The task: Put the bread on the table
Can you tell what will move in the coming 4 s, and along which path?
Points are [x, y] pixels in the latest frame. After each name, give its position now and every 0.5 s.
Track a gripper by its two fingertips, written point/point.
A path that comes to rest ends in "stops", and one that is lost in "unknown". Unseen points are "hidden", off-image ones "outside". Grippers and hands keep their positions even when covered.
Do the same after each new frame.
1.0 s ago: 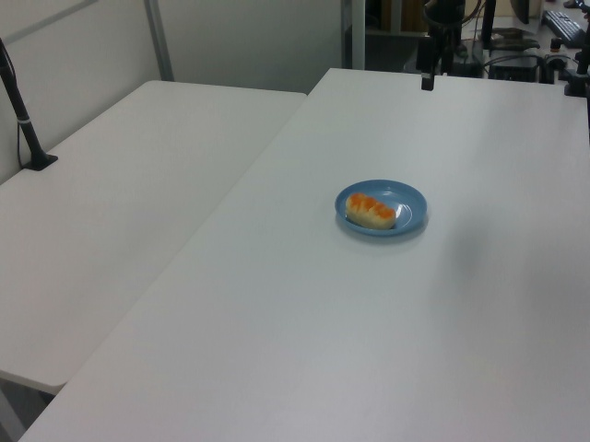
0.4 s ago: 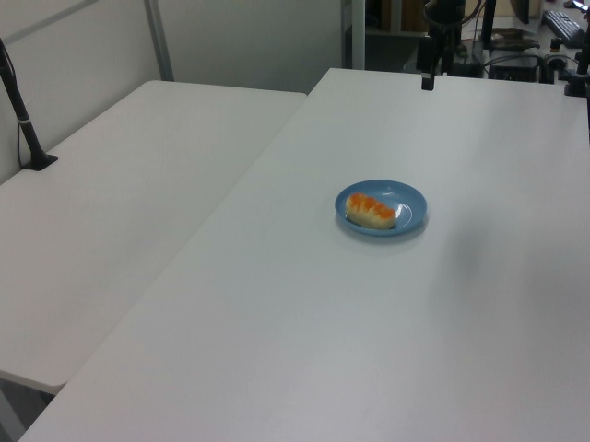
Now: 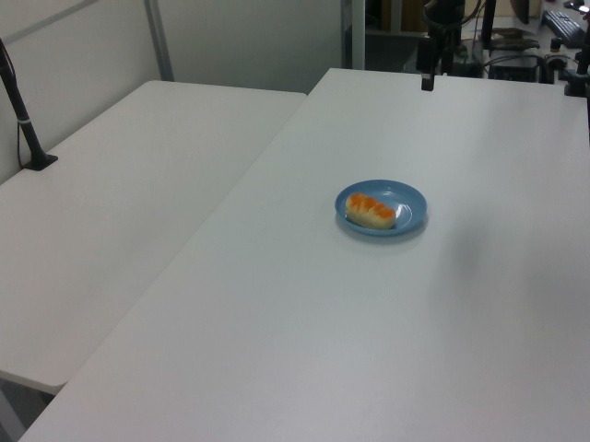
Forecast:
bread roll: [371, 212] [371, 212] [371, 212] [371, 212] [368, 207] [362, 196] [360, 260] [360, 265] [360, 265]
gripper: [446, 75]/[429, 91] [434, 92]/[417, 109] [402, 153]/[384, 172] [380, 198]/[357, 218] [369, 208]/[363, 213] [363, 198]/[357, 203] [360, 261]/[353, 271] [358, 237]/[340, 266] [407, 114]/[385, 136]

